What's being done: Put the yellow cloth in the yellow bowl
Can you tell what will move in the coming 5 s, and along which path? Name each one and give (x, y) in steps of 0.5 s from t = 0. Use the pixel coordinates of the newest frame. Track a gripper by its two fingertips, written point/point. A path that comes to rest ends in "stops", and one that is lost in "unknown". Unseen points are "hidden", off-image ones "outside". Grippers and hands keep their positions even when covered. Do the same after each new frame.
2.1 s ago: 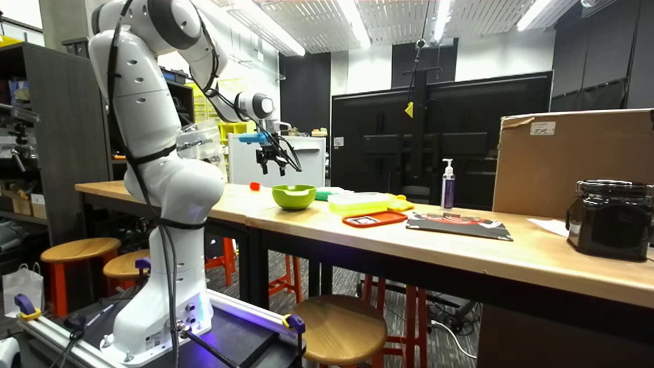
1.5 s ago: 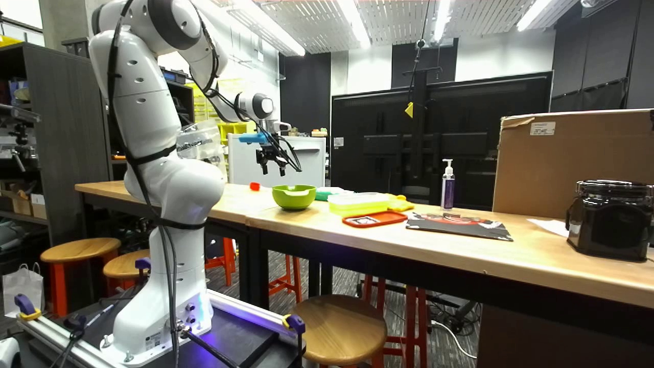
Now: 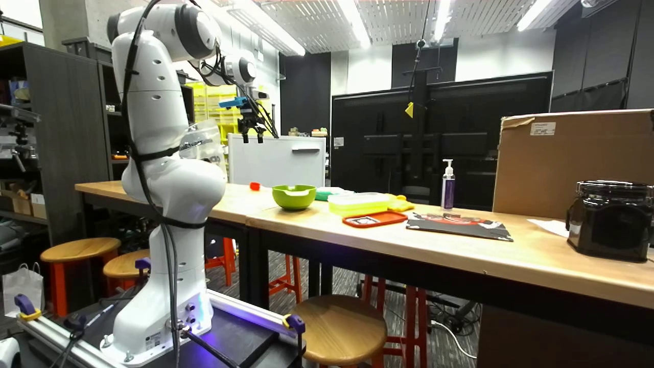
gripper: (261, 144)/(248, 144) (260, 144)/(247, 144) (258, 143)/(246, 143) (258, 143)/(246, 143) (258, 143)/(246, 143) (259, 144)/(246, 144) (260, 144)/(249, 143) (260, 142)/(251, 141) (260, 142)/(251, 142) (258, 152)/(250, 152) (257, 157)/(249, 156)

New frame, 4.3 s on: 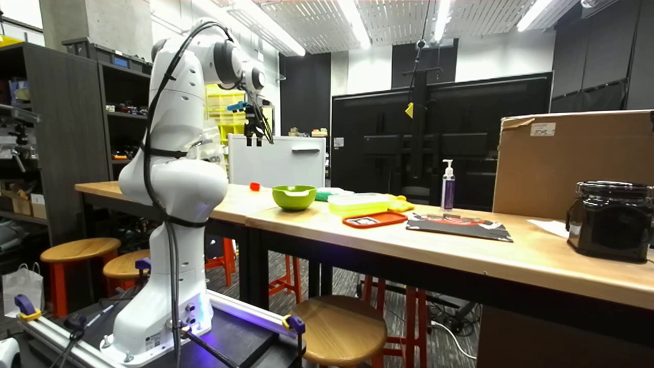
gripper: (260, 147)/(251, 146) (257, 156)/(249, 156) (256, 157)/(248, 156) (244, 151)/(238, 151) (244, 151)/(239, 151) (244, 151)/(239, 151) (244, 151)/(239, 151) (244, 151)/(239, 151) (244, 151)/(239, 151) (244, 151)/(239, 152) (255, 152)/(250, 152)

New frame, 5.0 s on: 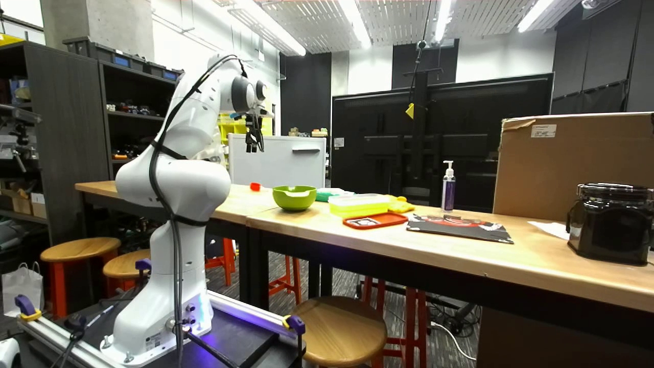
gripper: (255, 152)/(250, 152) (276, 148)/(273, 148) (289, 143)/(287, 143) (291, 145)/(289, 146) (311, 150)/(308, 151) (332, 152)/(328, 153) (331, 154)/(327, 156) (335, 159)/(323, 160) (338, 160)/(325, 161) (345, 163)/(330, 164) (360, 167)/(342, 167)

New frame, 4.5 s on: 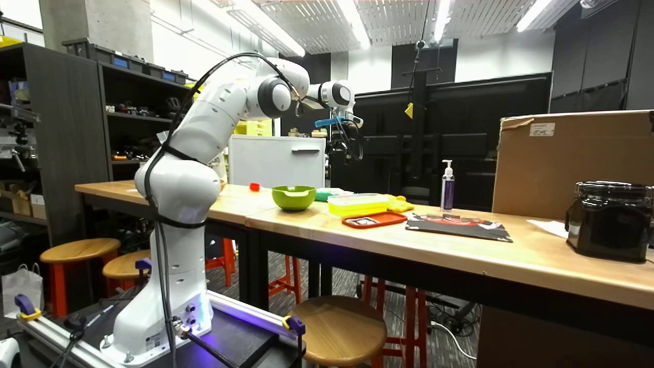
gripper: (346, 163)/(331, 164) (361, 167)/(343, 168) (360, 169)/(342, 169) (361, 176)/(344, 173) (377, 184)/(359, 182) (393, 201)/(374, 199) (393, 205)/(374, 203) (393, 205)/(374, 203) (393, 205)/(374, 203) (389, 205)/(378, 204) (386, 203)/(382, 203)

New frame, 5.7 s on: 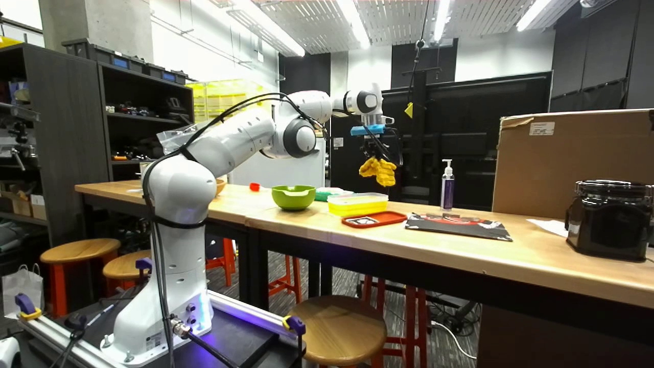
yellow cloth: (379, 171) (377, 157) (371, 150) (368, 149) (367, 149) (363, 150) (357, 153) stops
gripper: (377, 168)/(374, 168) (375, 154)/(372, 154) (369, 146)/(366, 146) (366, 145)/(363, 145) (367, 145)/(364, 145) (361, 144)/(359, 144) (354, 147)/(352, 147) (358, 150)/(356, 150) stops

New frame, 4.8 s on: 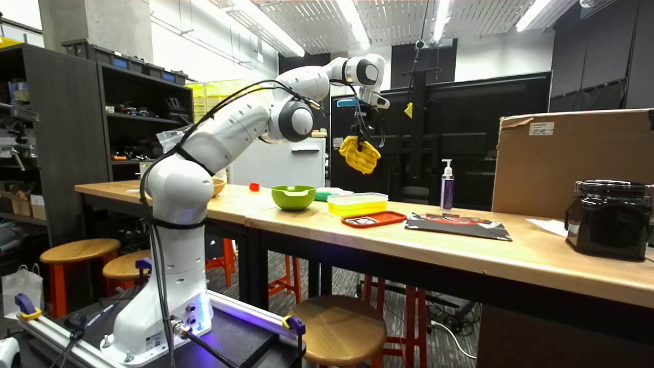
yellow cloth: (360, 154) (363, 158) (369, 166) (370, 176) (368, 186) (366, 196) stops
gripper: (358, 150)/(356, 150) (361, 152)/(359, 152) (367, 161)/(366, 161) (369, 170)/(368, 170) stops

